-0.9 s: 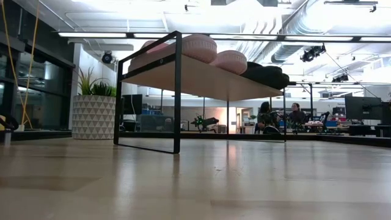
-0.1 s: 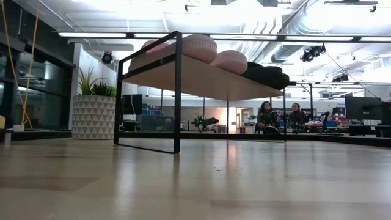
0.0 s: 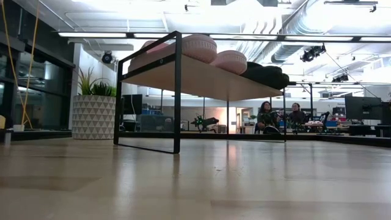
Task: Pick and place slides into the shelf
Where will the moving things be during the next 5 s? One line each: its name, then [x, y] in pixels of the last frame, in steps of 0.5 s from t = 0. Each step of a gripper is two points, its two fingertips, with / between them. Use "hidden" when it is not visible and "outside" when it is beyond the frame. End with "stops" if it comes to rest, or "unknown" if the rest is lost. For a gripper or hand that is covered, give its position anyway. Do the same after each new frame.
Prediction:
robot's left gripper: outside outside [123, 1]/[123, 1] [120, 22]/[120, 22] [101, 36]/[101, 36] [96, 50]/[96, 50] [88, 58]/[88, 58] [81, 64]/[81, 64] stops
robot's right gripper: outside outside [286, 18]/[286, 18] [292, 24]/[292, 24] [291, 36]/[291, 36] [292, 38]/[292, 38] [295, 60]/[295, 60] [296, 78]/[296, 78] [290, 79]/[290, 79] [297, 58]/[297, 58] [296, 63]/[296, 63]

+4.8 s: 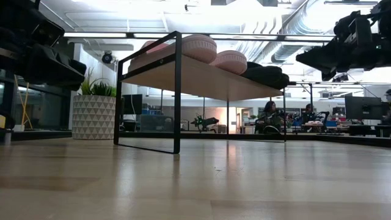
robot's left gripper: [81, 64]/[81, 64] [82, 64]/[82, 64] [82, 64]/[82, 64] [82, 64]/[82, 64] [82, 64]/[82, 64] [82, 61]/[82, 61] [83, 35]/[83, 35] [70, 16]/[70, 16] stops
robot's right gripper: [296, 59]/[296, 59] [298, 68]/[298, 68] stops

